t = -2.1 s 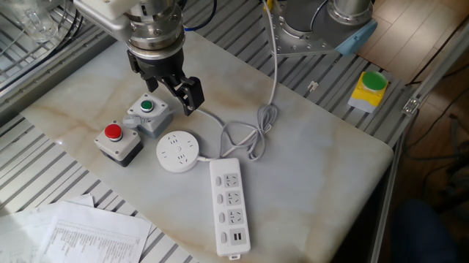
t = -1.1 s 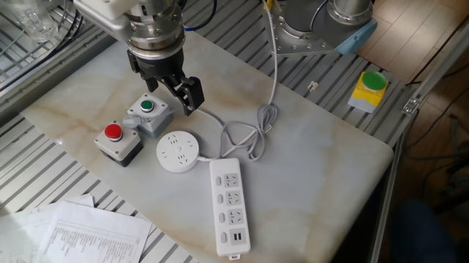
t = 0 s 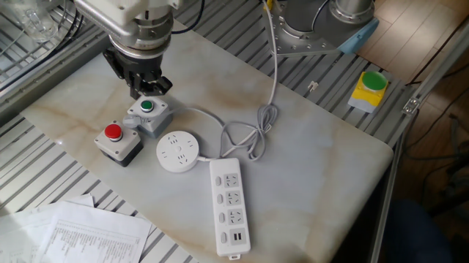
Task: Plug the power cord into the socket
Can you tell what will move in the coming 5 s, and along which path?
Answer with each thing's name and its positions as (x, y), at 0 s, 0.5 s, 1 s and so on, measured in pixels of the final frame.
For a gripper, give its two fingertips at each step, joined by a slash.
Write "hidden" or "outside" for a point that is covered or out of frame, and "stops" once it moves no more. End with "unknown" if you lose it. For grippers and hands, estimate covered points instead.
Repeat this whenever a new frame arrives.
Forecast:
gripper: (138, 94)/(137, 93) (136, 95)/(136, 94) (137, 95)/(137, 95) (136, 94)/(136, 94) (130, 92)/(129, 91) (150, 95)/(131, 85) (141, 89)/(137, 89) (133, 97)/(133, 97) (143, 106)/(123, 105) (152, 109)/(126, 101) (143, 111)/(127, 110)

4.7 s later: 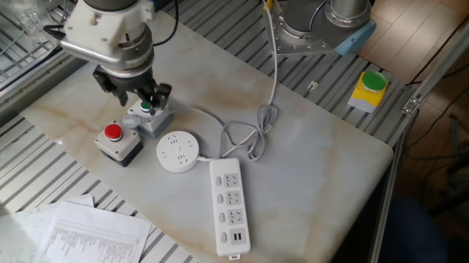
grey power plug: (131, 121) (131, 121) (131, 121) (131, 121) (131, 121) (131, 121) (131, 121) (132, 120) (130, 117) (132, 116) (153, 132)
gripper: (151, 110)/(129, 103) (146, 110)/(125, 111) (143, 107)/(129, 123) (134, 111)/(129, 129) (131, 111)/(130, 128) (131, 113)/(131, 129) (133, 114)/(133, 129) (134, 118)/(134, 126) (134, 121)/(134, 121) (133, 113)/(133, 113) (154, 125)/(153, 125)

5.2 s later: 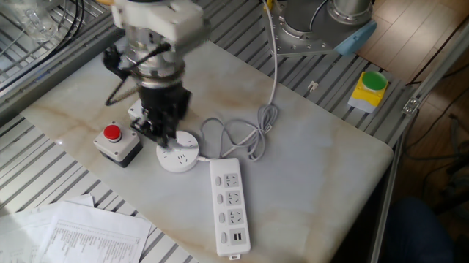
grey power plug: (166, 142) (171, 154) (174, 145) (180, 148) (184, 154) stops
gripper: (167, 139)/(167, 139) (172, 153)/(171, 153) (175, 142)/(175, 142) (182, 147)/(182, 147) (185, 153)/(185, 153) (185, 155)/(185, 155) (184, 154)/(183, 154) (183, 153)/(182, 153) (183, 154)/(183, 154) (183, 155)/(183, 155) (194, 151)/(171, 155)

